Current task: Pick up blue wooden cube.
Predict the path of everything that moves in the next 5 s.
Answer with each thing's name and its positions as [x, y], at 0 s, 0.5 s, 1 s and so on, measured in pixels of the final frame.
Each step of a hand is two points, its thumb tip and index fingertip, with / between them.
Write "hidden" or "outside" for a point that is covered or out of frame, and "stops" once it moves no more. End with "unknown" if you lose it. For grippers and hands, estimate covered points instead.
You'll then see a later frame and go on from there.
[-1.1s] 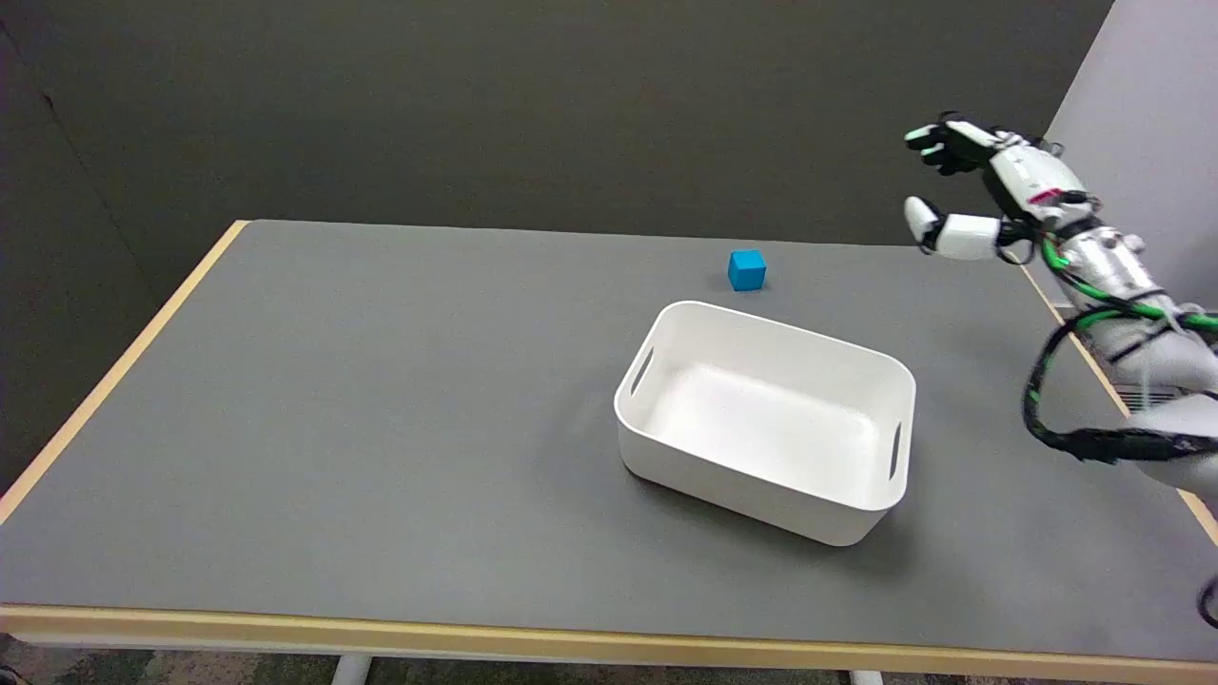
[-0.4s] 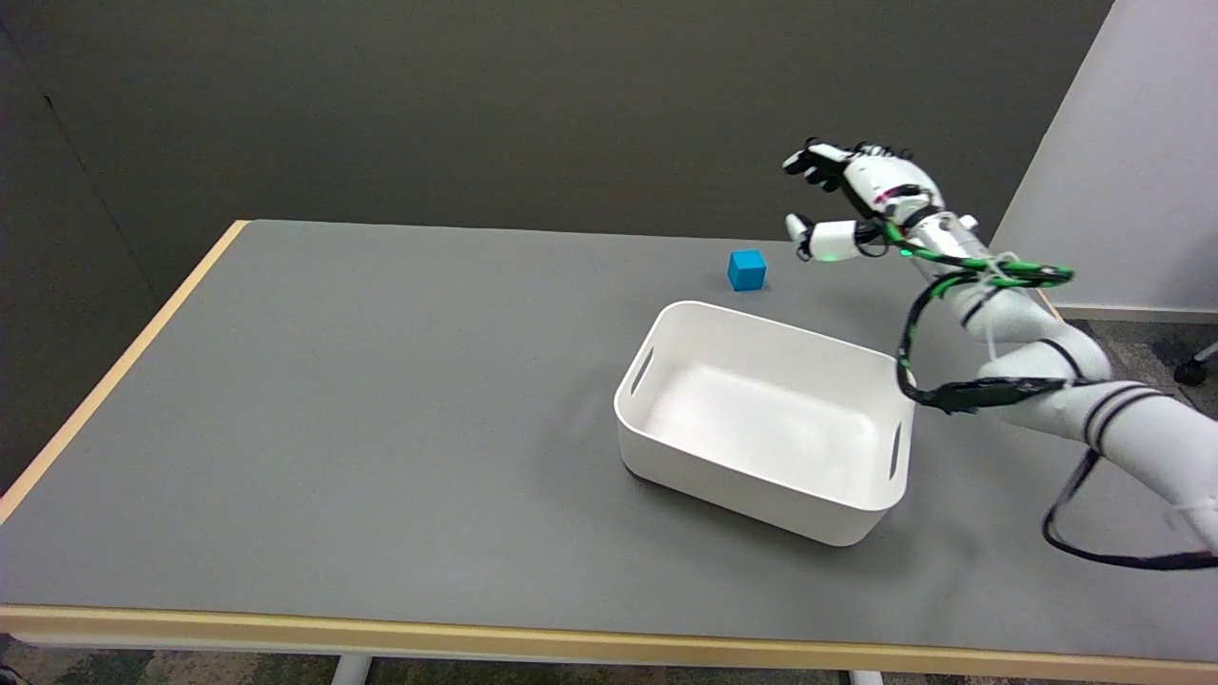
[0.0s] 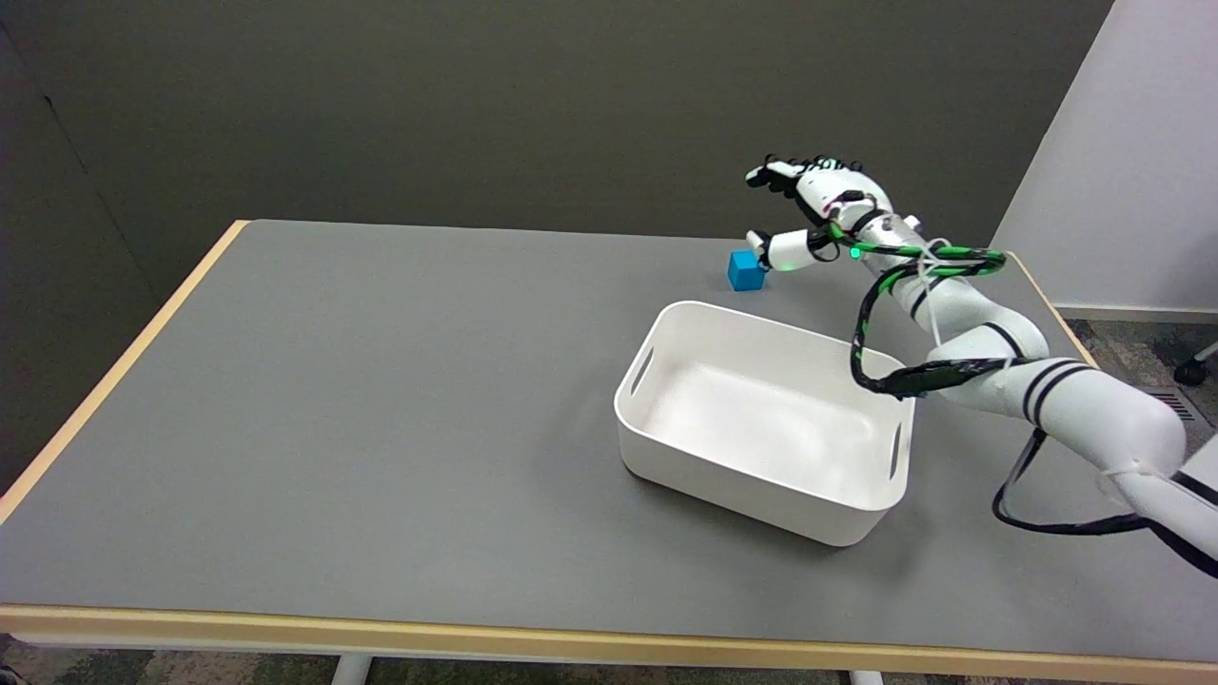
white robot hand: [752, 234]/[748, 181] [737, 258]/[733, 207] [730, 269]/[727, 221] [732, 276]/[730, 229] [738, 282]/[738, 239] [733, 281]/[734, 238] [730, 282]/[729, 240] [732, 287]/[729, 246] [735, 291]/[729, 253] [742, 293]/[735, 259] [742, 297]/[748, 261]

